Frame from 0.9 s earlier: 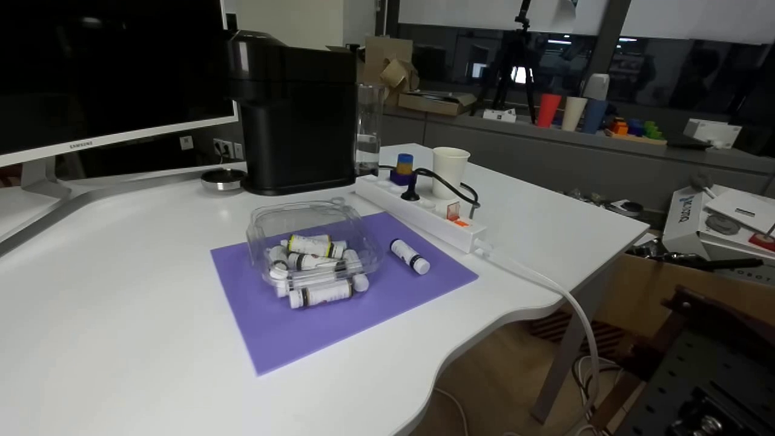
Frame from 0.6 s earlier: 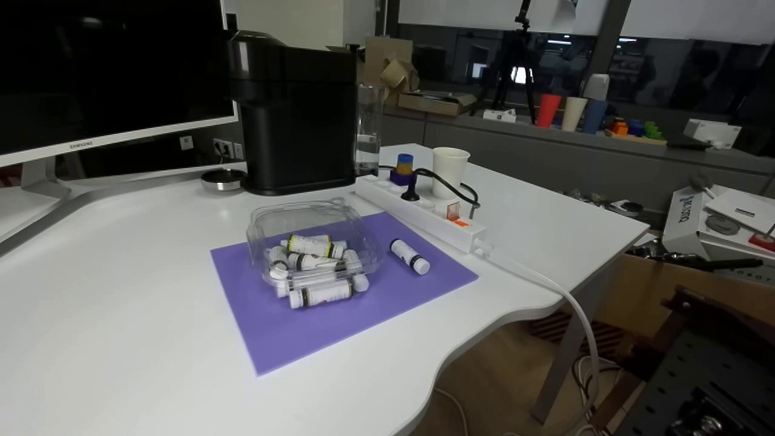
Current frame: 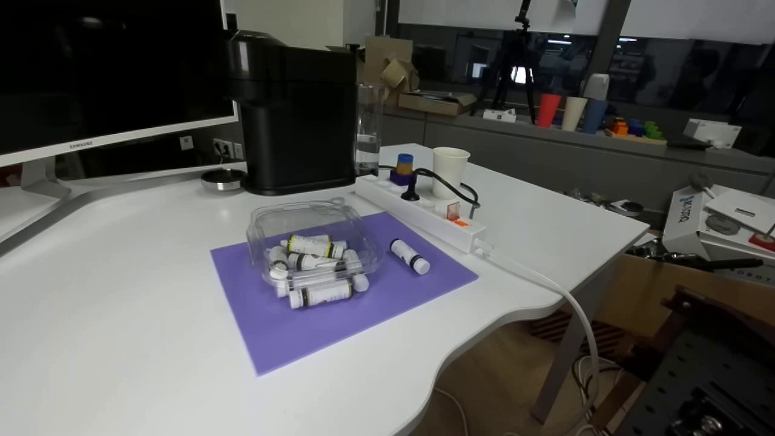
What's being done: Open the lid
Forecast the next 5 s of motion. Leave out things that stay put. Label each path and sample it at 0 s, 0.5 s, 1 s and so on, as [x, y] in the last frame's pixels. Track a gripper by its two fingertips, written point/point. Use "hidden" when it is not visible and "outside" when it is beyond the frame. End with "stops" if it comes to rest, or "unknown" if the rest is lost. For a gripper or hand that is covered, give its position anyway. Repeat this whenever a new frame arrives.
robot gripper: outside outside [344, 1]/[409, 13] [352, 53]/[412, 57] [365, 95]/[411, 98] [359, 126]/[400, 127] [349, 155]/[387, 154] [339, 176]/[374, 174] [328, 189]/[362, 187] [317, 201]/[349, 199] [310, 200]/[341, 205]

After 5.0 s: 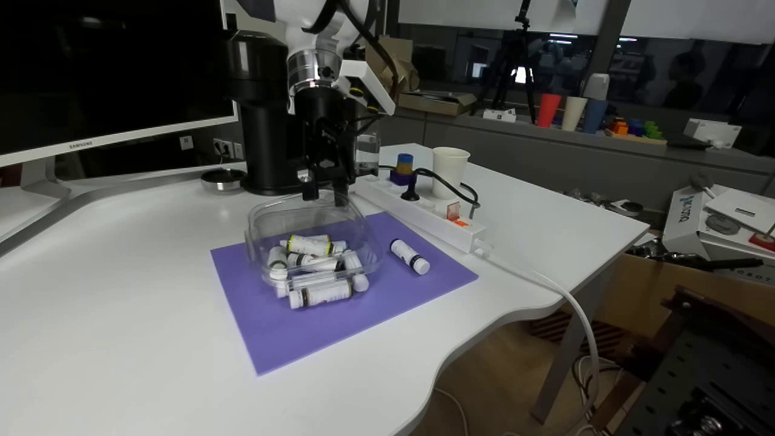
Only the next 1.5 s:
clear plastic lid: [308, 230] [287, 218] [258, 199] [191, 273]
robot gripper: [310, 200]/[341, 205] [297, 185]/[324, 197] [245, 155]/[269, 171] [170, 127]/[214, 145]

